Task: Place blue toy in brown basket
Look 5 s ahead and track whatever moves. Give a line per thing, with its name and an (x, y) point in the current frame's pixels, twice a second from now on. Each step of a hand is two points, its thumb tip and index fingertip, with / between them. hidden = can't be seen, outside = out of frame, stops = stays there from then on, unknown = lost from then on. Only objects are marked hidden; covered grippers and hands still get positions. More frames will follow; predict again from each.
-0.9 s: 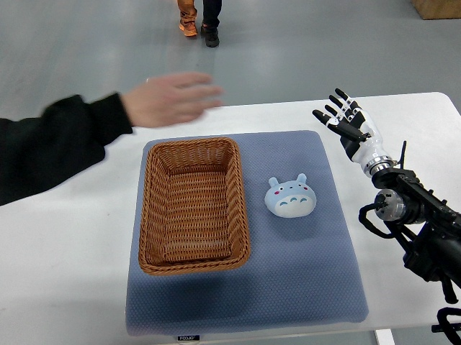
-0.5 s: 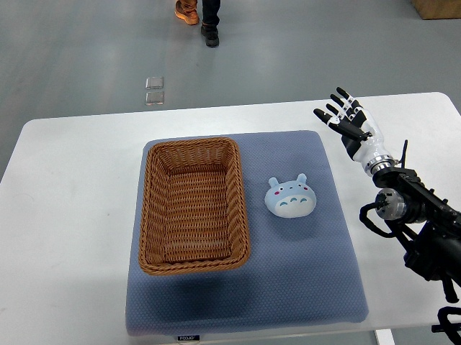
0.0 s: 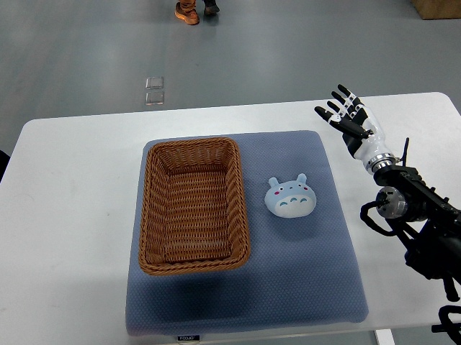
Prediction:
blue plush toy: (290, 198) (290, 198) (290, 198) (290, 198) (290, 198) (295, 196) (297, 173) (220, 146) (174, 186) (176, 200) (176, 206)
right white and black robot hand: (316, 109)/(339, 86) (310, 115)/(322, 81) (303, 122)/(304, 76) (299, 174)/(268, 132) (303, 211)/(261, 178) (299, 208)/(272, 189) (292, 181)/(277, 170) (217, 154)/(198, 141) (174, 197)/(150, 182) (195, 155)/(168, 113) (214, 122)/(195, 67)

